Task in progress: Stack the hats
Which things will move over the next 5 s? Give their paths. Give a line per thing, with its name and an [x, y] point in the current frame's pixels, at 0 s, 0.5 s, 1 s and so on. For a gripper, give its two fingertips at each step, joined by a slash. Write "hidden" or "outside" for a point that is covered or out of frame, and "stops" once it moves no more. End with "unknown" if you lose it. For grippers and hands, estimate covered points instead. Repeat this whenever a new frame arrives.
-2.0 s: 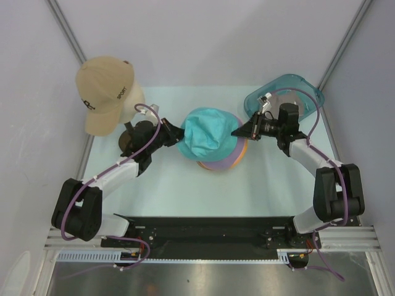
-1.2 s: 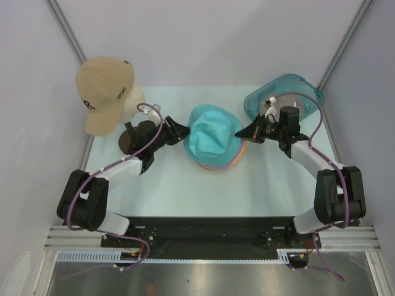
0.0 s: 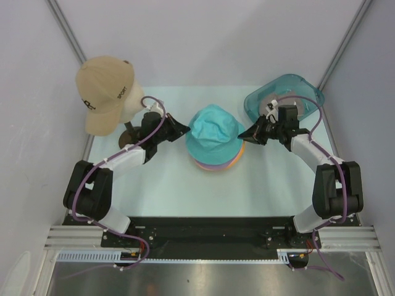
tan baseball cap: [105, 92] [105, 92] [105, 92] [105, 92] [98, 95] stops
robot's left gripper: [188, 128]/[188, 128] [188, 133]/[188, 133] [195, 125]/[195, 125] [182, 127]/[193, 124] [173, 135]/[186, 131] [180, 144]/[190, 140] [184, 149]/[191, 145] [188, 147]/[188, 147] [189, 150]/[189, 150] [190, 149]/[194, 147] [186, 153]/[199, 148]
robot's right gripper: [240, 137]/[240, 137] [241, 141]/[241, 141] [231, 148]/[231, 148] [242, 149]/[251, 153] [248, 125]/[255, 129] [235, 124]/[242, 128] [233, 123]/[240, 127] [230, 126]/[237, 130] [229, 128]/[237, 132] [234, 127]/[242, 132] [281, 109]/[290, 116]

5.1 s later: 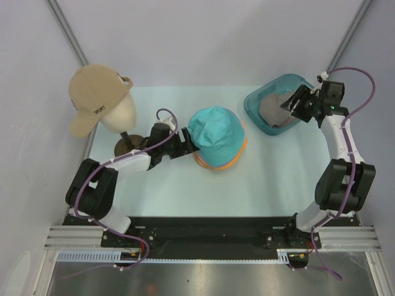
grey bucket hat: [281, 108] [281, 108] [281, 108] [279, 109] [276, 111] [274, 107] [277, 75] [249, 75] [196, 83] [175, 95] [156, 98]
robot's left gripper: [187, 152]/[200, 148] [184, 152]/[200, 148] [168, 147]/[186, 142] [156, 147]/[175, 141] [156, 147]/[174, 141] [156, 147]/[175, 142] [165, 128]/[184, 127] [169, 113]/[188, 114] [142, 132]/[162, 131] [126, 139]/[147, 135] [116, 147]/[137, 138]
robot's right gripper: [282, 106]/[292, 113] [287, 103]/[296, 110] [288, 99]/[298, 105] [285, 99]/[294, 104] [286, 100]/[286, 100] [281, 96]/[281, 96] [289, 54]/[289, 54] [267, 44]/[267, 44] [205, 53]/[205, 53] [189, 76]/[189, 76] [166, 62]/[166, 62]

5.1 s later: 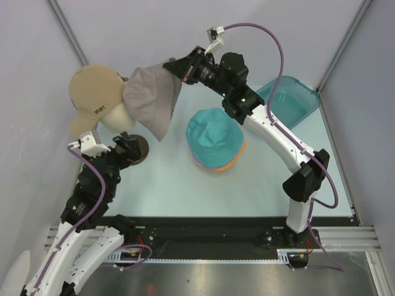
grey bucket hat: [152, 98] [180, 110] [199, 113] [208, 118] [210, 118] [213, 122] [218, 123] [218, 123] [218, 123] [217, 123] [215, 127]
robot's left gripper: [116, 148]/[136, 138] [116, 151]/[136, 142] [126, 146]/[146, 139] [152, 132]/[172, 128] [171, 112]/[189, 110] [177, 114]/[194, 112] [171, 110]/[189, 108] [178, 141]/[191, 136] [188, 140]/[195, 135] [190, 135]/[190, 135] [186, 143]/[186, 143]
robot's right gripper: [165, 65]/[165, 65] [197, 92]/[197, 92] [222, 95]/[222, 95] [242, 108]/[242, 108] [232, 114]/[232, 114] [239, 122]/[239, 122] [248, 134]/[248, 134] [245, 134]/[245, 134] [246, 133]/[246, 133] [245, 131]/[245, 131] [244, 135]/[244, 135]

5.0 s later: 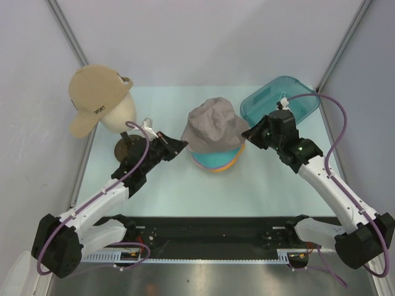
grey bucket hat: [215, 126] [214, 134] [214, 132] [214, 132] [213, 132] [213, 132] [214, 134] stops
robot's left gripper: [186, 142]/[186, 142] [188, 150]/[188, 150] [185, 144]/[185, 144] [185, 139]/[185, 139] [186, 137]/[186, 137] [185, 136]/[185, 136] [188, 134]/[188, 134] [196, 123]/[196, 123] [176, 123]/[194, 121] [165, 127]/[184, 124] [173, 146]/[187, 141]
robot's right gripper: [244, 134]/[244, 134] [241, 142]/[241, 142] [250, 117]/[260, 121] [235, 114]/[241, 118] [233, 118]/[239, 122] [237, 125]/[237, 125] [239, 133]/[239, 133] [229, 144]/[229, 144] [227, 162]/[239, 161] [247, 132]/[257, 134] [238, 119]/[245, 122]

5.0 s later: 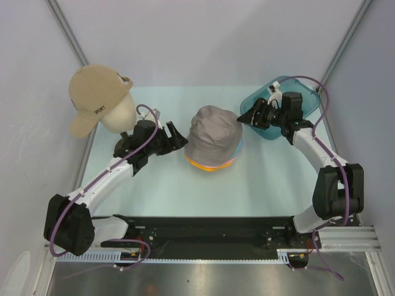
robot's left gripper: [173, 146]/[187, 141] [182, 146]/[192, 141] [184, 149]/[192, 143] [188, 148]/[192, 145] [189, 148]/[189, 148] [189, 147]/[189, 147] [187, 145]/[187, 145] [181, 154]/[181, 154] [178, 152]/[178, 152] [163, 150]/[181, 144] [160, 142]/[181, 143]
robot's right gripper: [238, 119]/[245, 122] [236, 119]/[242, 121] [233, 121]/[239, 123] [234, 123]/[241, 125] [233, 125]/[241, 127] [234, 128]/[235, 128] [236, 136]/[236, 136] [240, 146]/[240, 146] [240, 149]/[240, 149] [239, 146]/[252, 147] [265, 146]/[282, 149]

